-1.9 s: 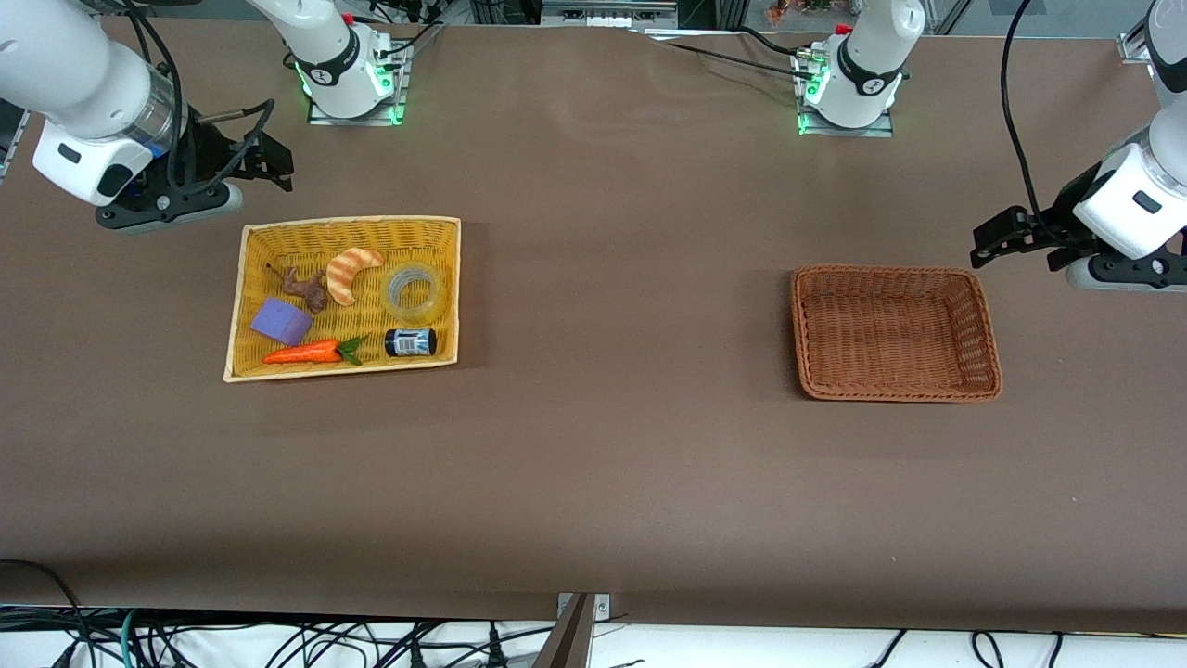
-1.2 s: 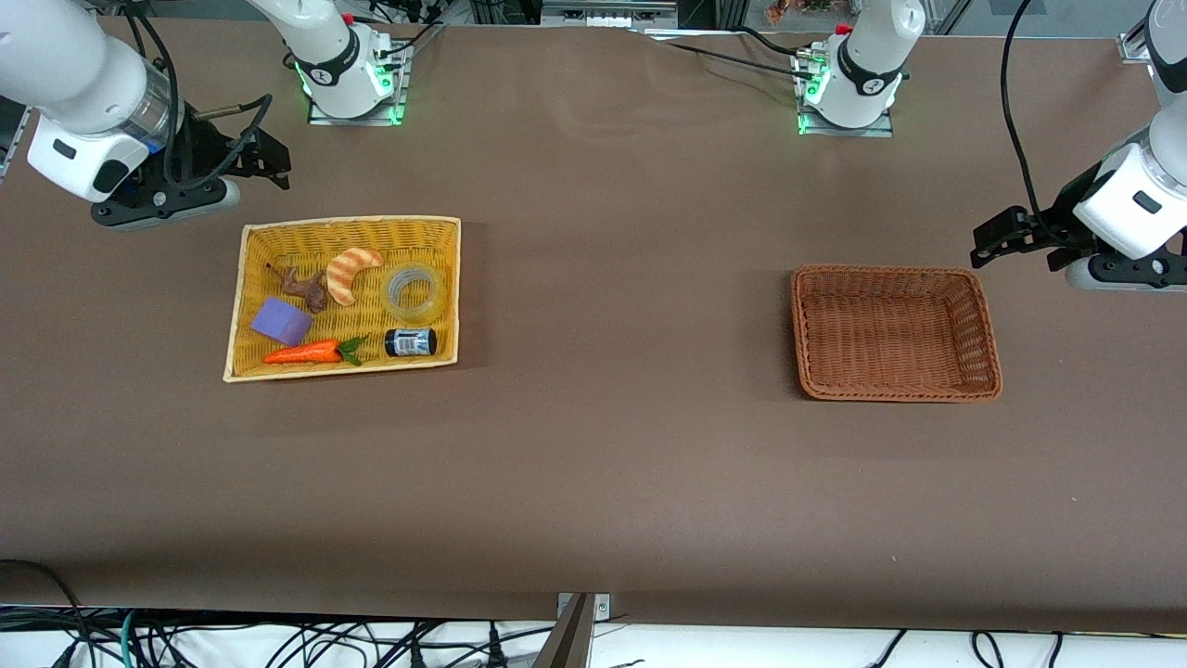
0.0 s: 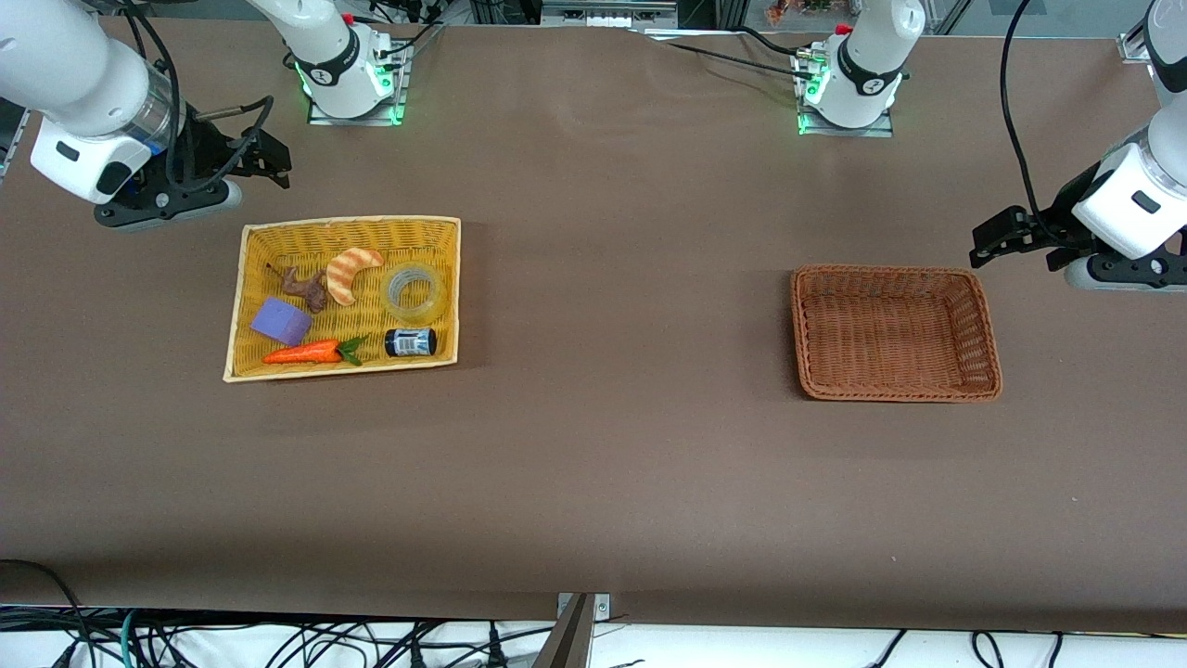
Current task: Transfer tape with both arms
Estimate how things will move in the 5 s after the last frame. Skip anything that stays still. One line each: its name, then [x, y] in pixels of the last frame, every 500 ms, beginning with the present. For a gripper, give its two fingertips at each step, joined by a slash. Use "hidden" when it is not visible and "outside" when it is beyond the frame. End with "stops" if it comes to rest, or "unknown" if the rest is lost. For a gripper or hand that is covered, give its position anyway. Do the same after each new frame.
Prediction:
robot's right gripper: [212, 197]/[281, 182] [213, 198]/[282, 183] [214, 198]/[282, 183] [215, 199]/[283, 183] [215, 199]/[283, 183] [217, 200]/[285, 184] [238, 224]/[302, 208] [344, 302]/[396, 289] [363, 305]/[410, 292] [374, 298]/[409, 289] [385, 298]/[395, 296]

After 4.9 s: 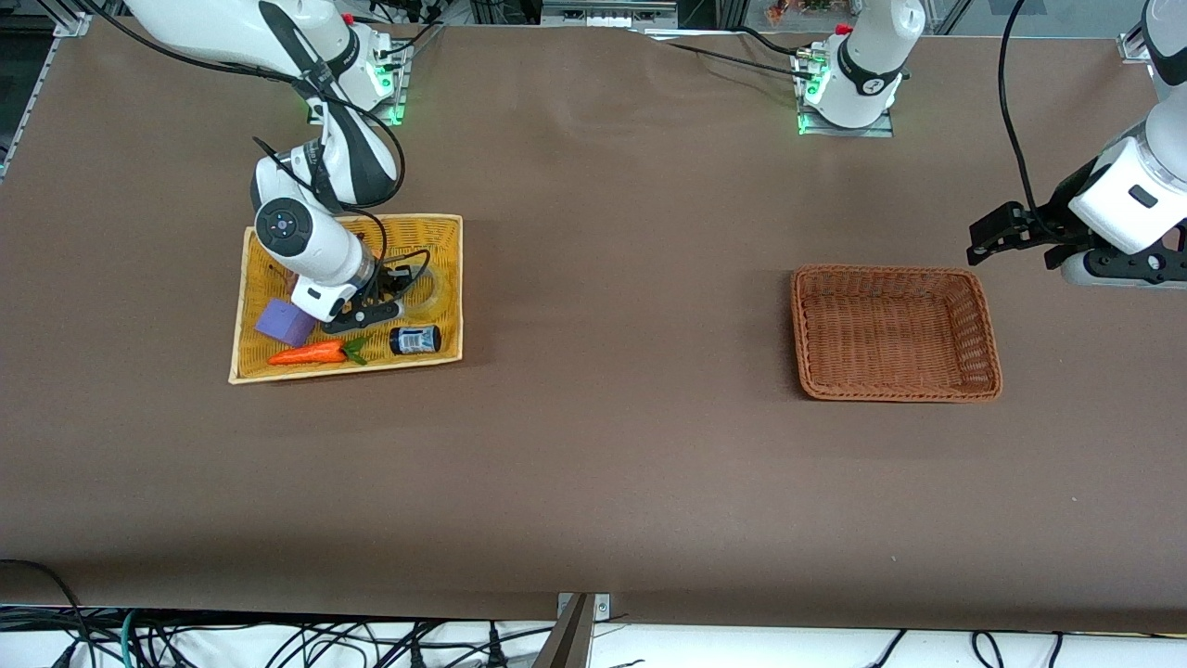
yellowish tape roll: [414, 288] [458, 280] [525, 274] [622, 277] [636, 289] [632, 289] [632, 289] [632, 289] [632, 289] [633, 292] [643, 296]
robot's left gripper: [972, 257]/[1044, 261] [972, 257]/[1044, 261] [972, 257]/[1044, 261] [972, 257]/[1044, 261] [971, 257]/[1043, 261] [966, 255]/[1037, 259] [910, 232]/[979, 242] [733, 257]/[789, 273] [646, 276]/[693, 293] [639, 295]/[675, 311] [656, 303]/[666, 307]
robot's right gripper: [385, 296]/[396, 293] [367, 301]/[379, 298] [495, 265]/[507, 264] [592, 276]/[603, 277] [603, 282]/[616, 285] [540, 285]/[588, 291] [278, 251]/[348, 247] [161, 217]/[231, 206] [157, 191]/[229, 178] [153, 201]/[225, 188] [152, 211]/[222, 199]

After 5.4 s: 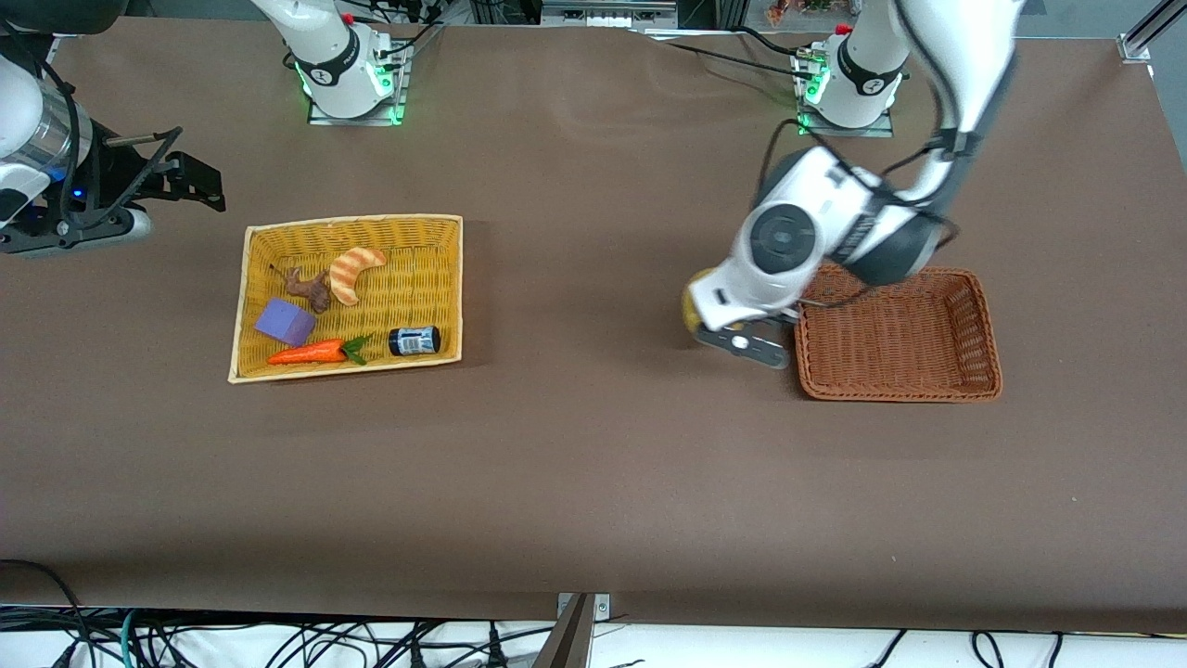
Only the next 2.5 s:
yellowish tape roll: [714, 304] [799, 324] [872, 341] stops
robot's left gripper: [743, 312]/[755, 317] [909, 354]/[920, 361] [888, 351]/[903, 362] [889, 338]/[937, 370] [945, 310]/[1013, 337] [987, 265]/[1062, 275]

